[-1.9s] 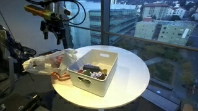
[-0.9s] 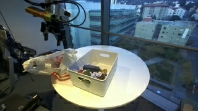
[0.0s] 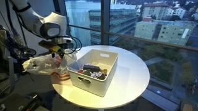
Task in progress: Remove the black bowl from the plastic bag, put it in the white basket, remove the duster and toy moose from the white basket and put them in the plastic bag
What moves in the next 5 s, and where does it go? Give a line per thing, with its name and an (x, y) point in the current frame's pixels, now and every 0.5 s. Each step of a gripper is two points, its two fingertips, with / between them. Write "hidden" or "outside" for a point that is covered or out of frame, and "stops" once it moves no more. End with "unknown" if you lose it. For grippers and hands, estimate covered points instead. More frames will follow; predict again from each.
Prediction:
black bowl: hidden hidden hidden hidden hidden hidden (55, 68) (52, 65) (45, 61) (41, 52) (63, 40)
gripper: (63, 62)/(54, 58) (65, 67)/(56, 63) (67, 72)/(60, 68) (67, 72)/(61, 68) (69, 72)/(65, 69) (67, 72)/(67, 71) (64, 68)/(63, 68) (61, 70)/(61, 69) (52, 62)/(51, 62) (45, 53)/(45, 53) (67, 40)/(67, 40)

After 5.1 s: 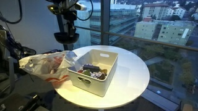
black bowl: (66, 38) (84, 47) (91, 54) (97, 61) (100, 64) stops
dark rectangular duster: (91, 68) (91, 68) (91, 68) (91, 68) (91, 68) (91, 68) (91, 68) (89, 66) (87, 64) (81, 55) (66, 48)
gripper: (71, 40)/(71, 40) (88, 50)/(88, 50) (99, 57)/(99, 56) (94, 57)/(90, 53) (88, 65)/(83, 59) (90, 69)/(86, 63) (91, 70)/(89, 66) (89, 66)/(89, 65) (85, 63)/(85, 63) (84, 54)/(84, 53) (66, 45)/(65, 45)

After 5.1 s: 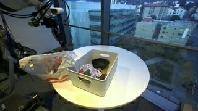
dark rectangular duster: (63, 48) (47, 53) (43, 64) (50, 63) hidden hidden hidden hidden hidden hidden hidden
gripper: (63, 45)/(63, 45) (49, 52)/(48, 51) (46, 62)/(45, 62) (53, 62)/(52, 62) (55, 57)/(48, 55) (65, 45)/(58, 41) (84, 44)/(79, 38) (100, 53)/(96, 47) (99, 64)/(96, 58) (103, 71)/(100, 66) (105, 75)/(102, 70)

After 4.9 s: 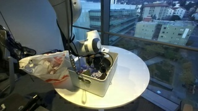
brown toy moose: (102, 75) (101, 75) (101, 74) (102, 74) (102, 74) (102, 74) (102, 75) (102, 75) (102, 75) (101, 71) (100, 67)
gripper: (105, 74)/(102, 69) (103, 74)/(102, 72) (101, 68)/(101, 68) (101, 69)/(100, 67) (99, 66)/(95, 61) (101, 72)/(95, 69) (105, 71)/(98, 69) (104, 73)/(97, 71) (102, 75)/(98, 74) (100, 73)/(100, 73) (99, 61)/(98, 61)

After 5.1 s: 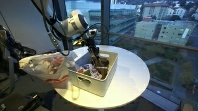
brown toy moose: (100, 66) (93, 52) (90, 44) (86, 48) (86, 60) (88, 69) (88, 69) (88, 68) (88, 68) stops
gripper: (98, 58)/(97, 58) (91, 41)/(90, 41) (87, 33)/(86, 33) (85, 34)/(84, 34) (83, 52)/(83, 51) (90, 67)/(89, 66) (92, 68)/(91, 65) (89, 65)/(86, 60) (89, 68)/(85, 62) (89, 69)/(87, 65) (88, 66)/(88, 66)

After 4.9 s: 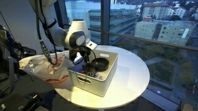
brown toy moose: (89, 68) (91, 66) (99, 59) (95, 37) (86, 30) hidden hidden hidden (59, 47) (57, 54) (57, 57)
gripper: (88, 67)/(88, 66) (88, 64)/(88, 64) (93, 49)/(93, 48) (90, 27)/(90, 27) (81, 18)/(81, 17) (74, 17)/(74, 16) (63, 11)/(62, 10) (61, 14)/(61, 13) (52, 30)/(51, 30) (49, 42)/(48, 41) (48, 48)/(47, 47)

